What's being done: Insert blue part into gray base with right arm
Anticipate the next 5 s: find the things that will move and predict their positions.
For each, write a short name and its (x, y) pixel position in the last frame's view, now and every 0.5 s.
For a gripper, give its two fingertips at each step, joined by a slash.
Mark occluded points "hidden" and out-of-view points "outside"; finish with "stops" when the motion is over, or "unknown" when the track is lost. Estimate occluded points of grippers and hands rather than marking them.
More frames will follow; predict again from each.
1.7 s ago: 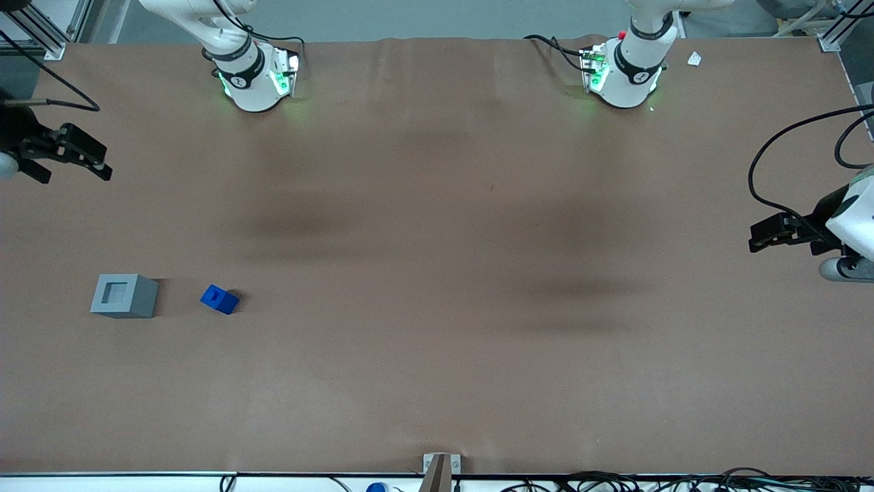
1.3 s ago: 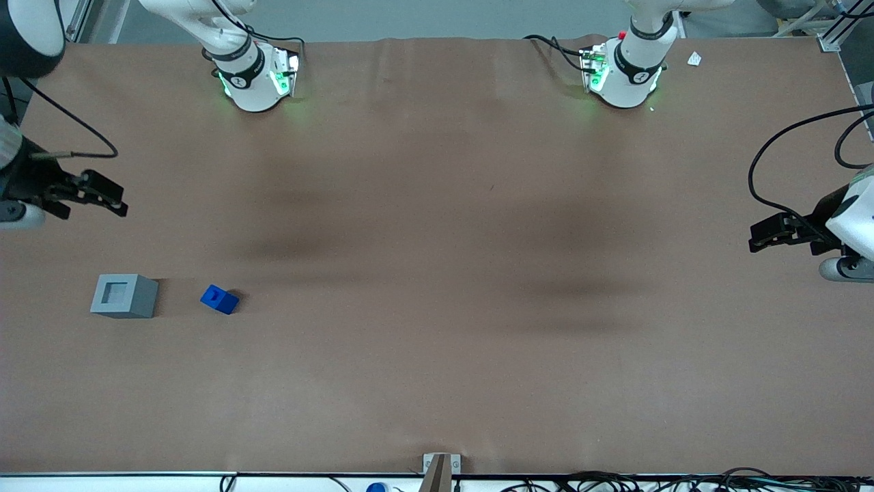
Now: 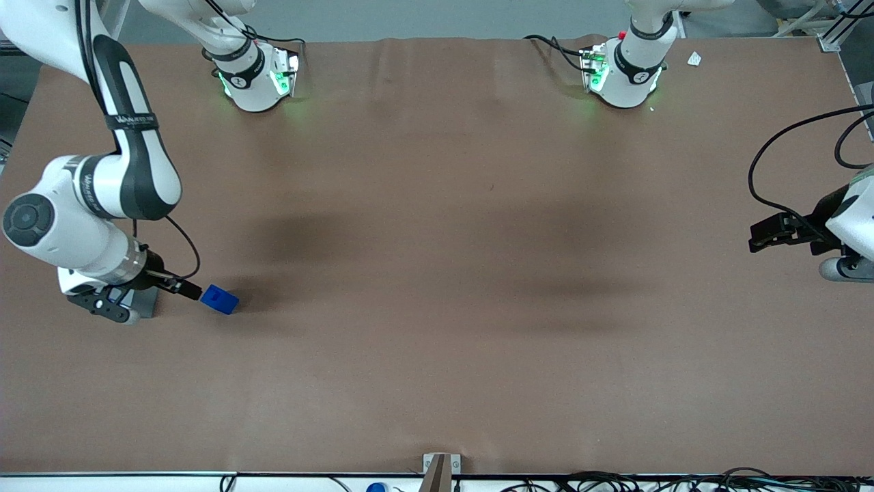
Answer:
blue block: (220, 299) (220, 299) (220, 299) (220, 300) (219, 301) (195, 299) (149, 292) (127, 289) (106, 287) (94, 286) (97, 287)
gripper: (165, 281)/(198, 295) (187, 290)/(215, 305) (196, 291)/(221, 304) (204, 293)/(225, 304) (209, 295)/(225, 303) (189, 296)/(207, 304) (121, 285)/(142, 288) (86, 277)/(108, 278) (76, 278)/(97, 279) stops

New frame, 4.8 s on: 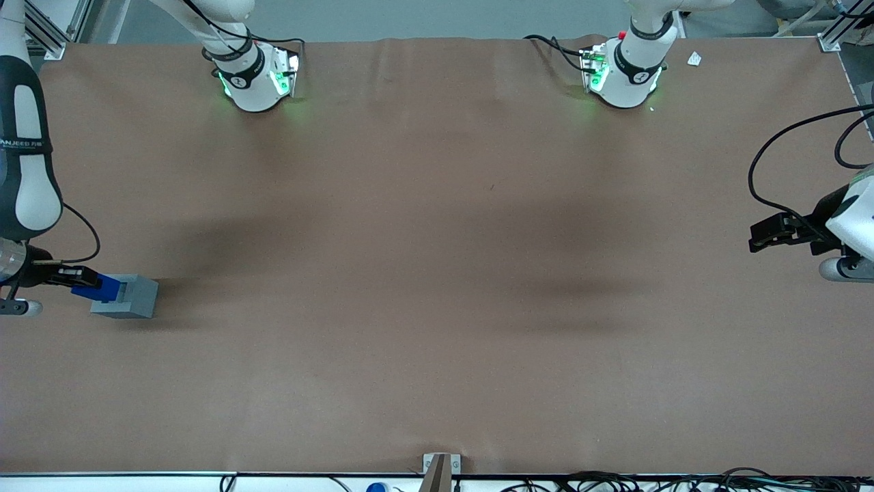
gripper: (80, 284)/(101, 284) (81, 283)/(101, 284) (82, 283)/(102, 284) (87, 283)/(107, 284) (88, 285)/(108, 286) (91, 288)/(111, 288) (76, 290)/(114, 291) (28, 278)/(71, 278) (20, 231)/(71, 233) (42, 193)/(98, 192) (46, 176)/(102, 173)

